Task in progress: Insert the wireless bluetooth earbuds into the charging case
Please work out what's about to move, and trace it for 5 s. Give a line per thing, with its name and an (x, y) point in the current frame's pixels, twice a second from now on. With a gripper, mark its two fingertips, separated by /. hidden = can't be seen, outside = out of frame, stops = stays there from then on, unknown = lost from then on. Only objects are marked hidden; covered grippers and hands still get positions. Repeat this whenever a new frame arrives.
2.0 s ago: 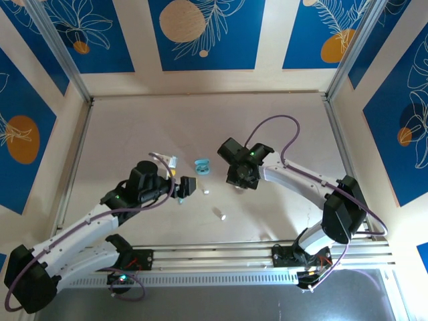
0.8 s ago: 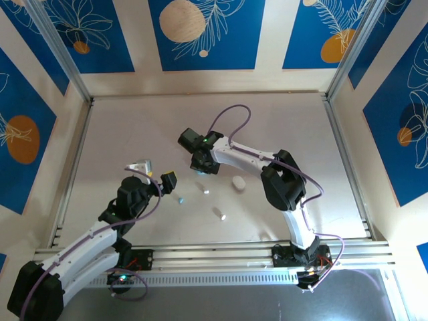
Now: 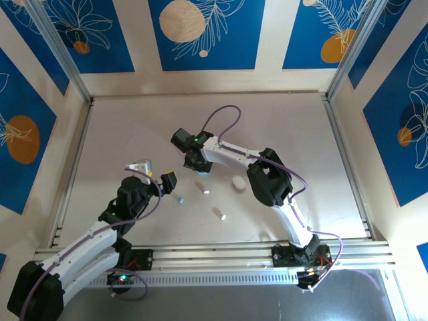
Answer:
robot's left gripper: (151, 172)/(172, 171) (151, 172)/(172, 171) (152, 171)/(172, 171) (152, 171)/(172, 171) (152, 171)/(172, 171) (152, 170)/(172, 170) (152, 171)/(173, 170) (153, 171)/(173, 171) (155, 171)/(175, 171) (162, 166)/(180, 168) (164, 180)/(179, 179)
robot's right gripper: (199, 166)/(200, 166) (199, 166)/(200, 166) (199, 166)/(200, 166) (199, 165)/(200, 166) (199, 167)/(201, 167) (198, 166)/(201, 167) (197, 167)/(201, 168) (197, 168)/(202, 169) (196, 166)/(209, 169) (204, 168)/(229, 171) (230, 185)/(253, 188)

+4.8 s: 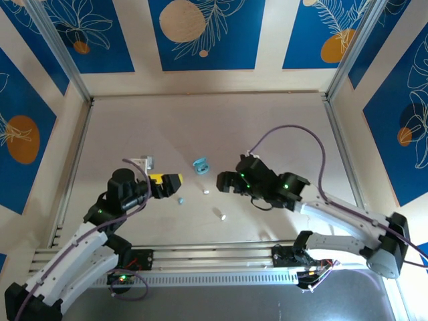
robot's left gripper: (164, 175)/(180, 175) (173, 186)/(183, 184) (182, 175)/(187, 174) (174, 174)/(184, 172) (172, 175)/(184, 173) (171, 176)/(184, 174) (170, 176)/(183, 174) (167, 175)/(184, 172) (157, 182)/(176, 179) (162, 197)/(173, 195) (170, 203)/(171, 203)
robot's right gripper: (221, 180)/(245, 182) (232, 179)/(253, 185) (217, 163)/(229, 165) (215, 159)/(215, 159) (213, 161)/(213, 161) (210, 162)/(210, 162) (209, 167)/(209, 167) (214, 168)/(214, 168) (213, 166)/(224, 169) (207, 181)/(227, 180) (210, 182)/(232, 181)

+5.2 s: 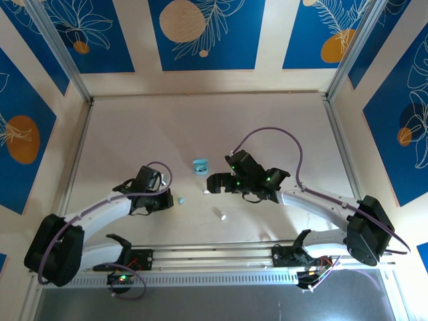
robot's left gripper: (172, 203)/(172, 203) (176, 198)/(176, 198) (180, 197)/(180, 197) (183, 195)/(183, 195) (170, 179)/(181, 178) (141, 191)/(161, 188) (125, 191)/(146, 185) (113, 189)/(137, 184) (110, 191)/(134, 186) stops
robot's right gripper: (211, 183)/(233, 181) (215, 183)/(237, 182) (218, 185)/(239, 184) (217, 184)/(239, 183) (214, 189)/(235, 185) (196, 193)/(210, 185) (181, 200)/(188, 193) (179, 201)/(182, 195) stops

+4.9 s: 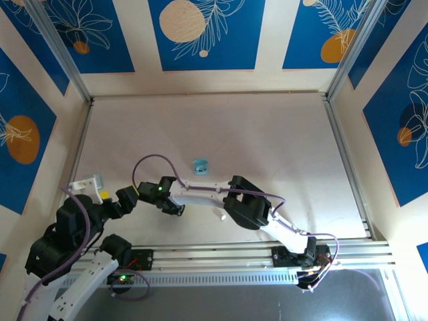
blue earbud: hidden hidden hidden hidden hidden hidden hidden (235, 179) (236, 177) (228, 171) (220, 167)
robot's left gripper: (109, 191)/(133, 186) (110, 190)/(134, 185) (111, 189)/(135, 183) (112, 188)/(136, 183) (113, 187)/(137, 182) (126, 180)/(148, 177) (157, 179)/(174, 179) (189, 186)/(203, 197) (192, 178)/(209, 194) (178, 157)/(195, 161) (174, 164)/(190, 168)
robot's right gripper: (180, 203)/(182, 196) (181, 199)/(183, 194) (183, 197)/(185, 192) (186, 197)/(187, 193) (189, 192)/(190, 190) (204, 181)/(206, 179) (229, 174)/(231, 174) (235, 174)/(236, 174) (237, 172)/(238, 173) (229, 167)/(231, 168) (220, 162)/(221, 163)

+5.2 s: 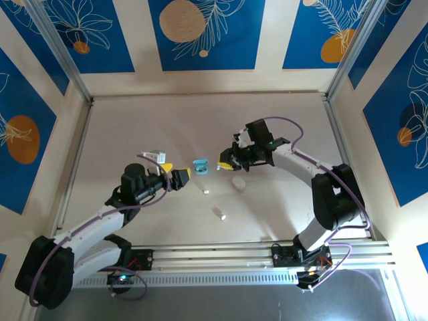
blue earbud: (219, 167) (215, 165) (205, 167) hidden hidden hidden hidden hidden hidden (197, 170) (197, 170)
robot's right gripper: (218, 163)/(220, 164) (214, 161)/(216, 162) (205, 165)/(207, 166) (201, 168)/(204, 168) stops

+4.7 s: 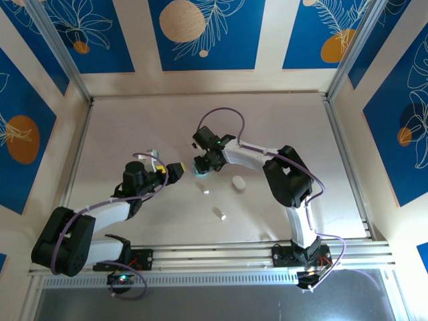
robot's left gripper: (167, 167)/(182, 164) (167, 167)/(182, 164) (167, 167)/(182, 164) (167, 167)/(182, 164) (170, 170)/(184, 168) (168, 169)/(184, 171) (165, 183)/(180, 185) (184, 185)/(187, 185) (192, 180)/(192, 180) (194, 177)/(194, 177) (194, 176)/(194, 176)
robot's right gripper: (201, 169)/(205, 167) (201, 169)/(206, 167) (203, 166)/(203, 166) (203, 166)/(203, 166) (201, 163)/(205, 161) (213, 164)/(227, 161) (232, 176)/(244, 174) (224, 157)/(226, 158) (209, 148)/(209, 148) (202, 153)/(202, 153) (199, 160)/(199, 160)

